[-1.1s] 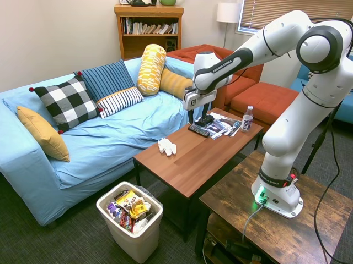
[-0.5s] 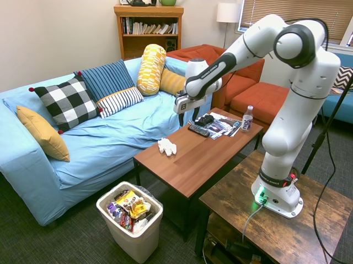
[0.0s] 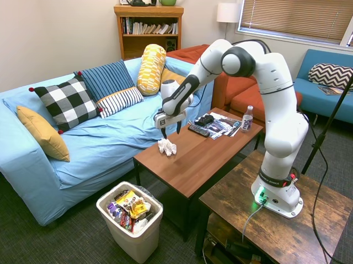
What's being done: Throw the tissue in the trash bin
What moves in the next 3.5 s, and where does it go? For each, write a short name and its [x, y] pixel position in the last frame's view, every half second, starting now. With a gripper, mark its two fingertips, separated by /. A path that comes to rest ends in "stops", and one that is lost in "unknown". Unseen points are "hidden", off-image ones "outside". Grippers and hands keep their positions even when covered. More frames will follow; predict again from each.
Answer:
crumpled white tissue: [167, 147] [167, 147] [167, 147] [167, 147] [160, 147] [153, 154] [146, 171] [139, 187]
robot gripper: [165, 138]/[178, 134] [160, 147]/[171, 142] [161, 146]/[170, 142] [162, 145]/[168, 142] [155, 145]/[159, 142] [147, 152]/[150, 150] [140, 169]/[143, 167] [133, 187]/[136, 184]

